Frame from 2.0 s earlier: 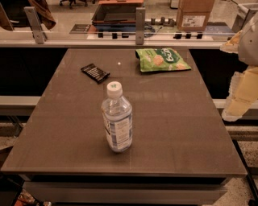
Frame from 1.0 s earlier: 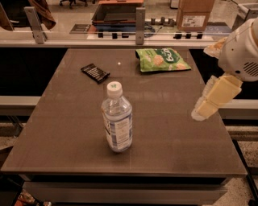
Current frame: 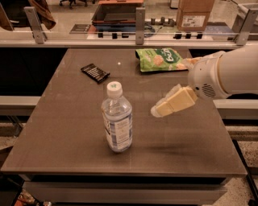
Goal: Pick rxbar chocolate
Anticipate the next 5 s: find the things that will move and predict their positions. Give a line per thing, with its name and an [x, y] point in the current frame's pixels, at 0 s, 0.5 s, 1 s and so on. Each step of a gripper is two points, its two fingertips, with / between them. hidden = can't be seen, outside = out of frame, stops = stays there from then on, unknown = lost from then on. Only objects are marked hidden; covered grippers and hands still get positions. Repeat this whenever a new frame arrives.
robot gripper with yellow fingers: [154, 112]/[184, 62] [142, 110]/[176, 61] [131, 105]/[168, 59] [115, 97]/[153, 58] [101, 92]/[140, 60] [93, 91]/[131, 64] [89, 89]/[126, 66] [86, 86]/[123, 64] [81, 83]/[116, 62] [79, 83]/[114, 62] [78, 83]/[113, 63]

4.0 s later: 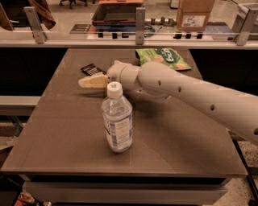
black chocolate RXBAR: [96, 73] [96, 73] [96, 73] [95, 73] [95, 73] [94, 73] [95, 73] [98, 72] [98, 72] [100, 69] [104, 63]
robot gripper with yellow fingers: [81, 83]/[116, 62] [79, 83]/[114, 62] [78, 83]/[113, 63] [78, 82]/[111, 63] [80, 79]/[110, 63] [83, 77]/[108, 62] [87, 72]/[104, 64] [91, 70]/[102, 64] [92, 70]/[102, 65] [93, 67]/[103, 62] [97, 60]/[107, 56]

